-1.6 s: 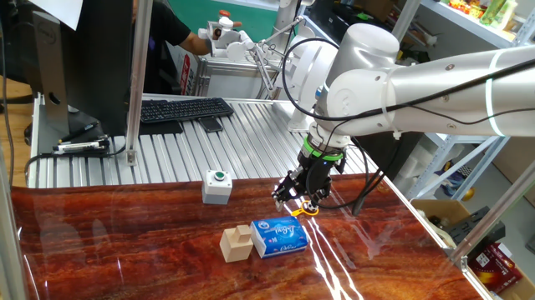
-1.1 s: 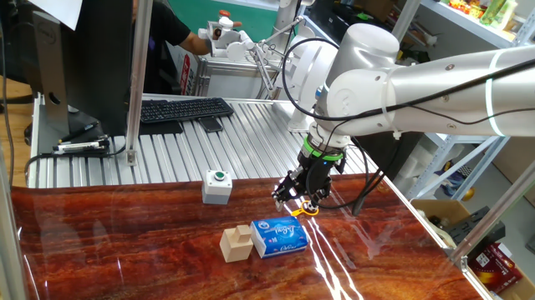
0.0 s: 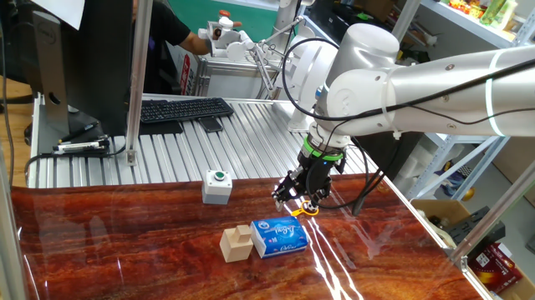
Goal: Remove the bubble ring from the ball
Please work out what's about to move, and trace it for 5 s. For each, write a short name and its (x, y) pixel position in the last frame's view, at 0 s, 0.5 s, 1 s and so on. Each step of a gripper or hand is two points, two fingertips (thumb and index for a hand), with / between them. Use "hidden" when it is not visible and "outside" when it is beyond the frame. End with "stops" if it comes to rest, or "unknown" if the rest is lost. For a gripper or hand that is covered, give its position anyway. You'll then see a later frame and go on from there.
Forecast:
gripper: (277, 211)/(311, 207) (277, 211)/(309, 209) (284, 213)/(301, 213) (292, 213)/(292, 213) (291, 215)/(291, 215) (291, 217)/(291, 217) (291, 217)/(291, 217) (290, 212)/(290, 212) (290, 208)/(290, 208) (289, 203)/(289, 203) (290, 198)/(290, 198)

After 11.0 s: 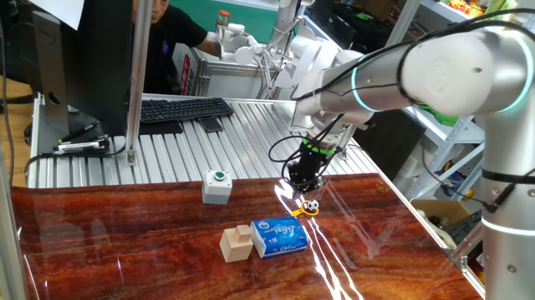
gripper: (295, 199)/(295, 199) (294, 201)/(294, 201) (294, 202)/(294, 202) (291, 200)/(297, 205) (287, 198)/(300, 209) (285, 199)/(302, 214) (283, 196)/(306, 214) (285, 199)/(303, 213) (288, 203)/(299, 211) (293, 208)/(293, 208) (293, 208)/(293, 208)

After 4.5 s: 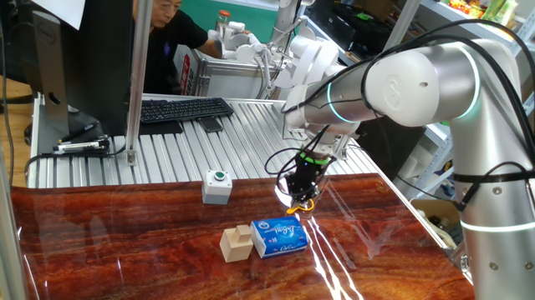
operator's hand: (222, 47)/(228, 44) (223, 47)/(230, 47) (224, 47)/(231, 52) stops
gripper: (293, 208)/(293, 208) (293, 208)/(293, 208) (293, 208)/(293, 208) (293, 208)/(293, 208) (290, 206)/(294, 210) (287, 203)/(299, 213) (285, 200)/(298, 211) stops

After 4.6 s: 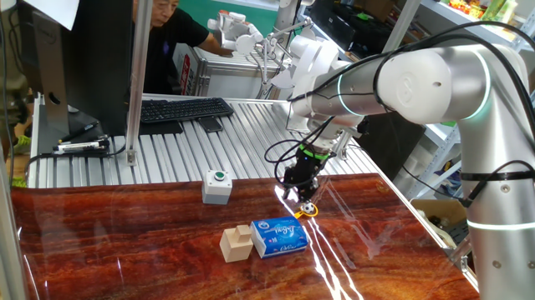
gripper: (286, 200)/(295, 208) (284, 198)/(297, 209) (288, 202)/(293, 206) (290, 204)/(290, 204) (291, 204)/(291, 204) (289, 202)/(293, 206) (292, 201)/(296, 205) (294, 209)/(299, 213) (298, 213)/(302, 217) stops

